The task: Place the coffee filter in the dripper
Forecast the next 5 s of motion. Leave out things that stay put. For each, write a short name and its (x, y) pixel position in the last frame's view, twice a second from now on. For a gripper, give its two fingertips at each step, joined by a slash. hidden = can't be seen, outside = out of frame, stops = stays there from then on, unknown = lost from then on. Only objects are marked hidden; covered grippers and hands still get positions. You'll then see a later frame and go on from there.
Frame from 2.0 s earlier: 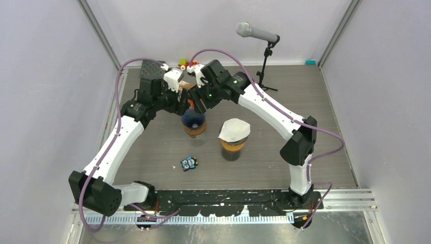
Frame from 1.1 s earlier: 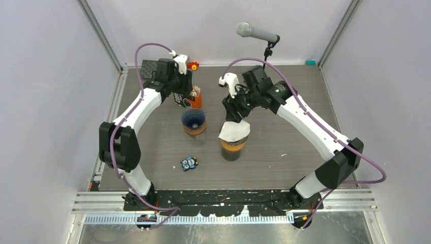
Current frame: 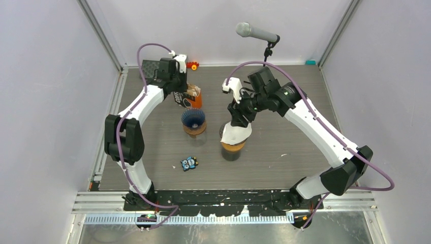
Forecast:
robot's left gripper: (186, 87)/(187, 87) (177, 82)/(180, 83) (173, 87)/(180, 87) (173, 90)/(179, 89) (174, 88)/(180, 87) (177, 89)/(178, 88) (174, 88)/(174, 88) (170, 88)/(172, 87) (171, 88)/(177, 86) stops

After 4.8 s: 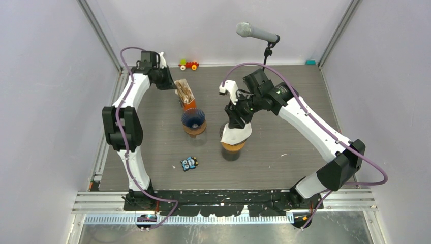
orange coffee filter box: (186, 95) (185, 95) (181, 96) (176, 99) (169, 104) (166, 106) stops
robot's left gripper: (175, 88)/(176, 87) (175, 89)/(178, 88) (176, 91)/(177, 91) (168, 92)/(168, 92) (162, 97)/(164, 97) (156, 92)/(165, 93) (154, 89)/(161, 90) (155, 97)/(160, 98) (155, 99)/(159, 100) (157, 102)/(159, 103) (157, 99)/(158, 99)

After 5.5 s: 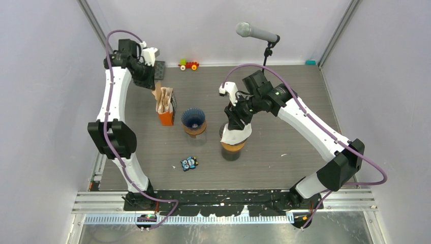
brown paper coffee filter: (158, 92) (164, 76) (204, 98) (219, 122) (221, 128) (222, 119) (222, 108) (221, 102) stops
robot's left gripper: (154, 88)/(155, 88) (155, 76)/(156, 76) (192, 99)/(192, 100) (205, 121)/(205, 122) (207, 125)/(207, 125) (209, 110)/(210, 116) (197, 87)/(202, 98) (202, 92)/(204, 101) (204, 89)/(206, 96) stops
robot's right gripper: (229, 129)/(232, 120) (226, 119)/(231, 110) (225, 109)/(231, 93) (233, 125)/(234, 106) (228, 125)/(227, 118) (225, 118)/(225, 118) (231, 102)/(231, 102) (229, 98)/(229, 98) stops

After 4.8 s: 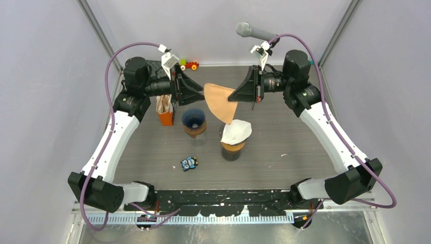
brown paper coffee filter: (221, 102) (220, 102) (221, 101) (220, 102) (220, 102) (220, 101) (219, 99) (214, 94) stops
robot's left gripper: (203, 89)/(205, 96) (204, 89)/(206, 97) (205, 89)/(207, 95) (209, 93)/(210, 100) (207, 93)/(209, 99) (215, 99)/(216, 103) (216, 96)/(216, 97) (209, 90)/(209, 90) stops
robot's right gripper: (228, 98)/(228, 98) (228, 98)/(228, 98) (228, 97)/(228, 97) (228, 97)/(228, 97) (228, 99)/(228, 99) (228, 98)/(228, 98) (227, 98)/(228, 96) (225, 98)/(234, 87) (216, 105)/(224, 92) (211, 103)/(218, 92) (213, 100)/(219, 92)

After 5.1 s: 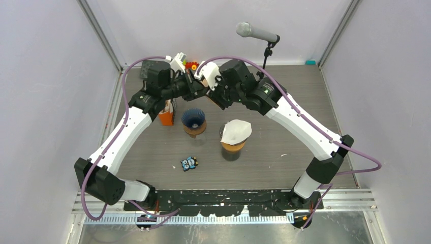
robot's right gripper: (214, 100)/(219, 92) (215, 95)/(220, 87) (216, 93)/(219, 88) (218, 89)/(218, 89) (217, 88)/(217, 88) (216, 88)/(216, 88) (217, 86)/(217, 86) (218, 86)/(218, 86) stops

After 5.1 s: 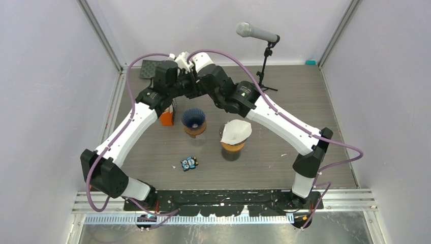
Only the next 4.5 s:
robot's left gripper: (210, 90)/(214, 88) (210, 90)/(211, 90) (208, 90)/(209, 90) stops

